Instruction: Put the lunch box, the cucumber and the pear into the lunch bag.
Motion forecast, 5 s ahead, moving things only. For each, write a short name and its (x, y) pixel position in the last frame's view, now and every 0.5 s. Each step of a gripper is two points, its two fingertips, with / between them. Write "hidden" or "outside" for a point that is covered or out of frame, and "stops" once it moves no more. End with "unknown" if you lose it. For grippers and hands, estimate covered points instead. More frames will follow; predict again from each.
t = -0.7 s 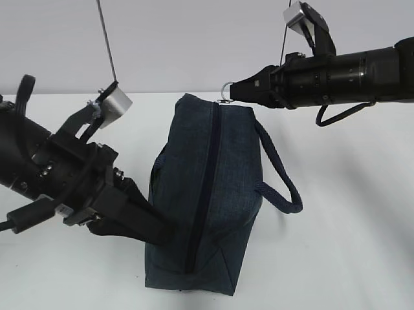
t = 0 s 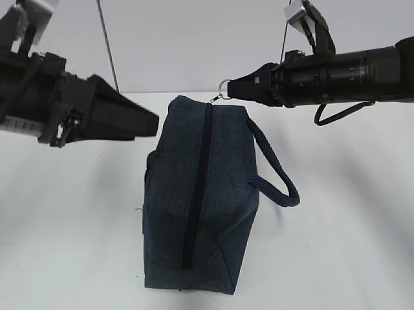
dark blue lunch bag: (201, 193) (201, 193) (201, 194) (198, 194) (195, 193) (191, 188) (187, 183) (189, 180) (193, 179) (187, 177) (186, 177)
robot's left gripper: (138, 134)/(152, 130) (160, 101)/(176, 92) (183, 114)/(194, 109) (192, 119)/(193, 119) (190, 115)/(192, 114) (193, 121)/(194, 120) (197, 100)/(198, 100) (196, 95)/(197, 95) (204, 101)/(205, 101) (190, 91)/(203, 86) (164, 60)/(181, 53)
robot's right gripper: (233, 88)/(234, 89) (232, 86)/(232, 86) (232, 86)/(232, 86) (232, 79)/(232, 79) (232, 91)/(232, 91) (244, 93)/(244, 93) (245, 98)/(246, 98) (246, 99)/(246, 99) (249, 89)/(262, 90) (255, 78)/(270, 76) (276, 72)/(292, 67)

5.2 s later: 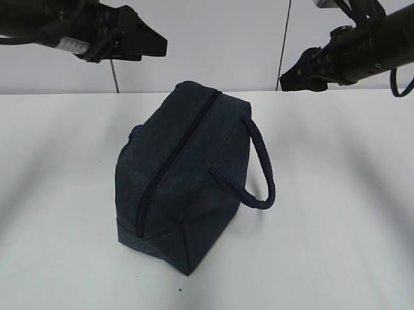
robot's left gripper: (149, 53)/(166, 48) (94, 69)/(110, 69) outside/(22, 55) outside outside stops
robot's right gripper: (284, 82)/(301, 78) (335, 97)/(357, 91) (395, 81)/outside outside outside stops

